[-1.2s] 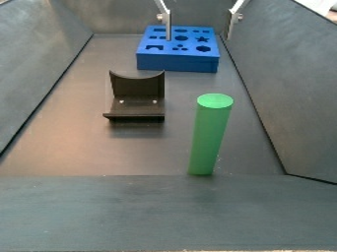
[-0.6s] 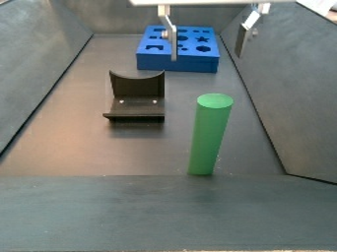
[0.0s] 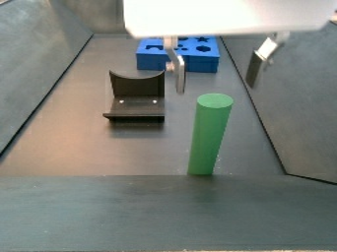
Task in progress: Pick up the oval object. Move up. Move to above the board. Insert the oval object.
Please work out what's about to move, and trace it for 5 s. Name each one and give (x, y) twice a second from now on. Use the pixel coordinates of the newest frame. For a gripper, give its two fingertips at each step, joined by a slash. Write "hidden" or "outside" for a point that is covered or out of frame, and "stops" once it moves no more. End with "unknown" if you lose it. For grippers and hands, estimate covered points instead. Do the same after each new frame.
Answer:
green oval peg: (209, 134) (209, 134) (209, 134) (209, 134) (208, 132) (209, 123) (215, 103) (227, 73) (231, 45) (218, 28) (202, 12)
gripper: (185, 91)/(246, 86) (179, 129)/(240, 122) (179, 139)/(236, 132) (197, 137)/(222, 134) (194, 132)/(219, 129) (197, 127)/(223, 125) (201, 103)/(230, 102) (213, 72)/(246, 72) (225, 22)/(263, 24) outside outside

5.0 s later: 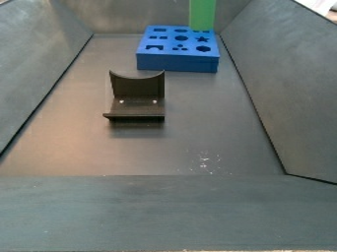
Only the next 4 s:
green oval peg: (202, 12) (193, 2) hidden hidden hidden (182, 4) (181, 10) (182, 14) (184, 14)
gripper: outside outside outside outside outside outside outside outside (181, 8)/(192, 8)

